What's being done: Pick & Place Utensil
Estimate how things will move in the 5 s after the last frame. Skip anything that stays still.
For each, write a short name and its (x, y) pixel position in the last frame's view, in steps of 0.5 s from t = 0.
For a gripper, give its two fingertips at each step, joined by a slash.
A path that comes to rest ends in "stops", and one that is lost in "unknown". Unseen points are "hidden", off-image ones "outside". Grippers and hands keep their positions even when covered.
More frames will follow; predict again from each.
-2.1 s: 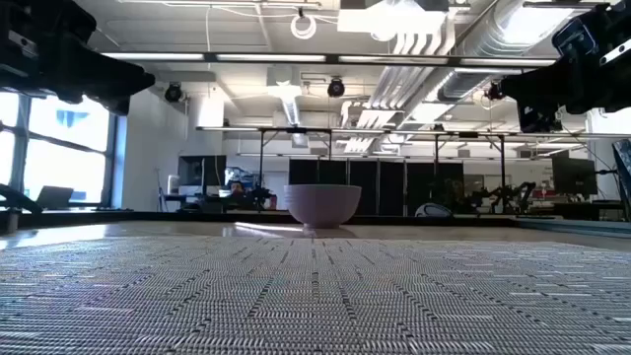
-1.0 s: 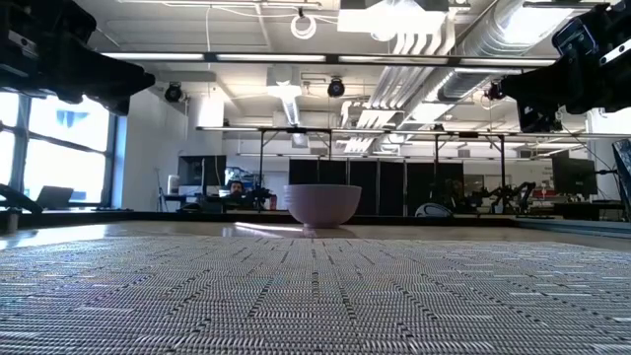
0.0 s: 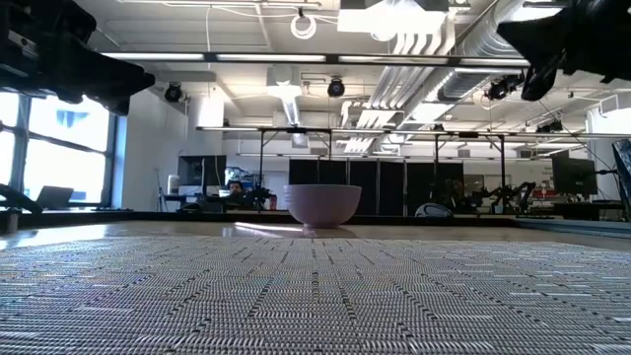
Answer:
robot's right gripper: (497, 27)/(496, 27) (482, 23)/(482, 24) (389, 55)/(390, 56) (347, 113)/(348, 114) (308, 136)/(309, 137) (310, 173)/(316, 172) (318, 181)/(323, 181) (302, 195)/(307, 194) (310, 201)/(314, 200) (310, 198)/(311, 198) (311, 187)/(311, 187)

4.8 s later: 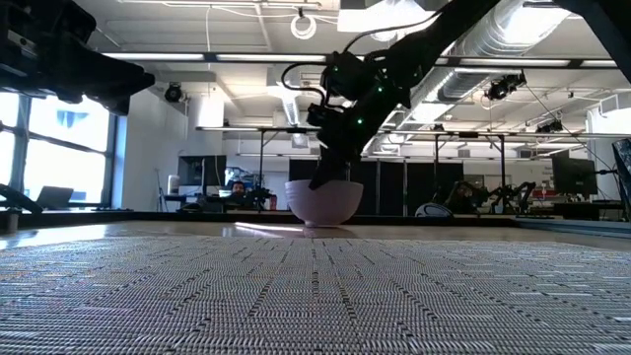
lavender bowl: (324, 202) (324, 199) (328, 162) (344, 152) (360, 142) (354, 161) (354, 173) stops
robot's right gripper: (309, 185)/(309, 185) (310, 185)/(310, 185) (314, 142)/(314, 142) (366, 95)/(365, 95) (376, 95)/(374, 96) (386, 111)/(382, 113) (425, 105)/(410, 113) (450, 5)/(407, 44) outside/(452, 22) (559, 98)/(551, 99) (523, 125)/(533, 121)

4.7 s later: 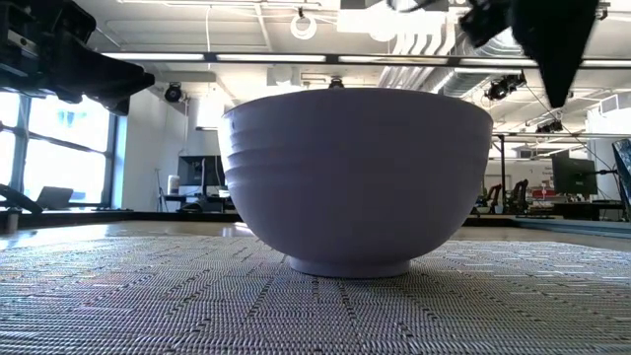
blue faceted glass: (629, 182) (629, 182) (629, 182) (629, 182) hidden hidden hidden (629, 173) (595, 175) (570, 177) (558, 179)
robot's right gripper: (559, 110)/(559, 106) (516, 129)/(529, 128) (518, 158)/(525, 159) (592, 176)/(592, 180) outside outside outside outside (557, 154)/(586, 162) (520, 170)/(561, 189) (498, 179)/(542, 201)

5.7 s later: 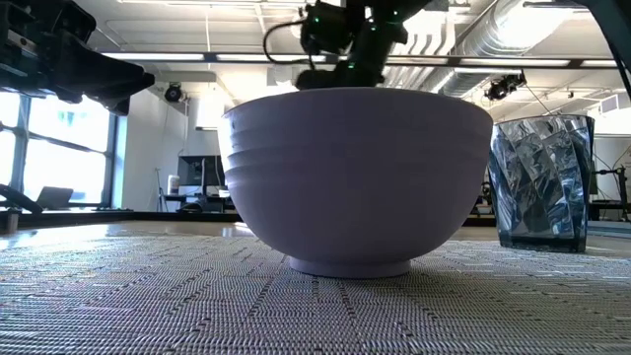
robot's right gripper: (313, 154)/(343, 167) (284, 210)/(312, 212) (288, 234)/(309, 230) (294, 234)/(301, 232) (305, 233)/(305, 233) (428, 200)/(428, 200) (450, 195)/(448, 195) (348, 204)/(352, 205) (323, 232)/(326, 231) (327, 238)/(328, 238) (327, 223)/(327, 223)

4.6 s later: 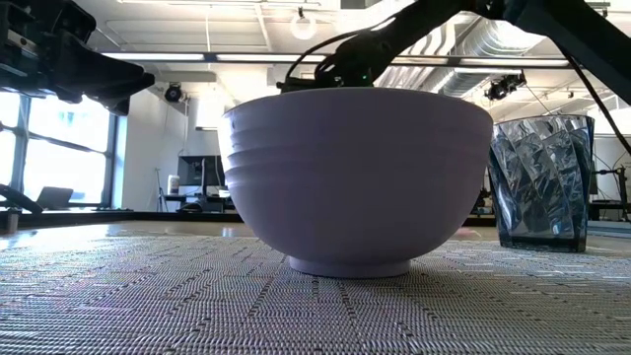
pink plastic utensil: hidden hidden hidden (486, 48) (518, 74) (494, 109) (487, 118) stops
robot's left gripper: (153, 77)/(144, 71) (153, 77)/(144, 71) (153, 77)/(144, 71) (153, 77)/(144, 71) (153, 77)/(144, 71) (153, 77)/(144, 71) (153, 77)/(144, 71) (153, 77)/(144, 71) (151, 70)/(141, 62) (136, 36)/(121, 22) outside
robot's right gripper: (327, 238)/(328, 238) (322, 200)/(322, 200) (360, 74)/(360, 74) outside outside outside/(449, 18) outside outside outside outside outside

